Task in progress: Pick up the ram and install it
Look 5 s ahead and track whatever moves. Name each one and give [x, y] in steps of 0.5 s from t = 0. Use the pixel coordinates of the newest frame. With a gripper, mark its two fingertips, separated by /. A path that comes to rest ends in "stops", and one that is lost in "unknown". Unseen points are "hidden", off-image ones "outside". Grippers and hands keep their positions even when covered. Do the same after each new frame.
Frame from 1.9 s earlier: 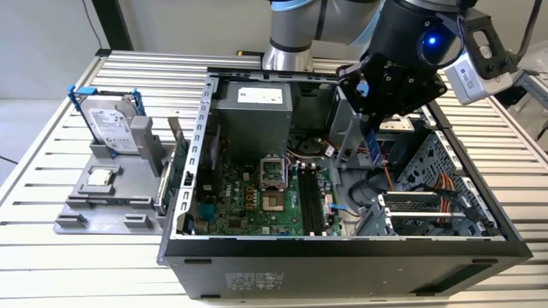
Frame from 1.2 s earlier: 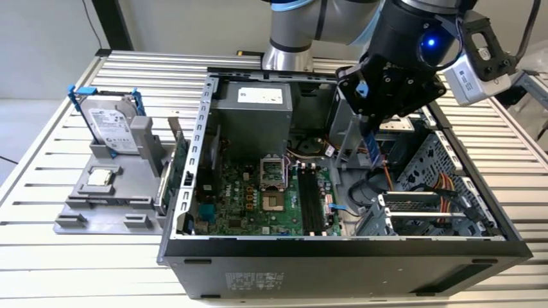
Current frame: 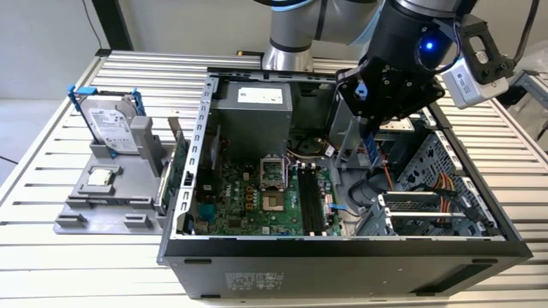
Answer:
blue RAM stick: [367, 126] [367, 126] [366, 126] [366, 127] [366, 129] [365, 131] [364, 133] [363, 135] stops
gripper: [365, 134]/[365, 134] [365, 134]/[365, 134] [365, 135]/[365, 135] [364, 136]/[364, 136] [364, 137]/[364, 137] [363, 139]/[363, 139] [362, 142]/[362, 142] stops

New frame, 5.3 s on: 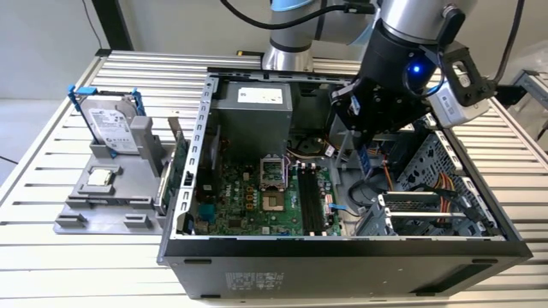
blue RAM stick: [360, 139] [356, 140] [351, 142] [348, 146] [346, 149] [344, 152] [342, 155] [341, 158] [340, 160] [338, 162] [337, 164]
gripper: [359, 145]/[359, 145] [354, 147]/[354, 147] [351, 148]/[351, 148] [348, 151]/[348, 151] [346, 154]/[346, 154] [344, 157]/[344, 157] [342, 159]/[342, 159] [341, 162]/[341, 162] [340, 163]/[340, 163] [339, 165]/[339, 165] [337, 167]/[337, 167]

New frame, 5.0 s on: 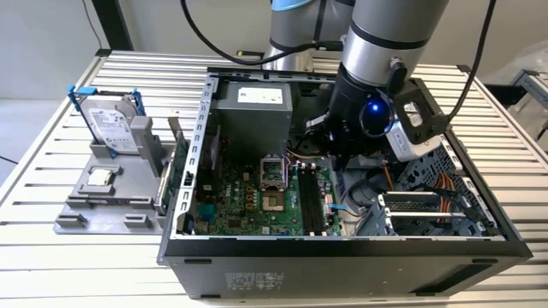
blue RAM stick: [337, 164] [336, 166] [336, 168] [335, 170] [334, 172] [333, 175] [331, 178] [330, 180] [329, 183] [327, 186] [326, 188]
gripper: [337, 167]/[337, 167] [336, 169]/[336, 169] [336, 170]/[336, 170] [335, 172]/[335, 172] [334, 174]/[334, 174] [333, 176]/[333, 176] [332, 180]/[332, 180] [330, 183]/[330, 183] [329, 185]/[329, 185] [328, 187]/[328, 187] [325, 190]/[325, 190]

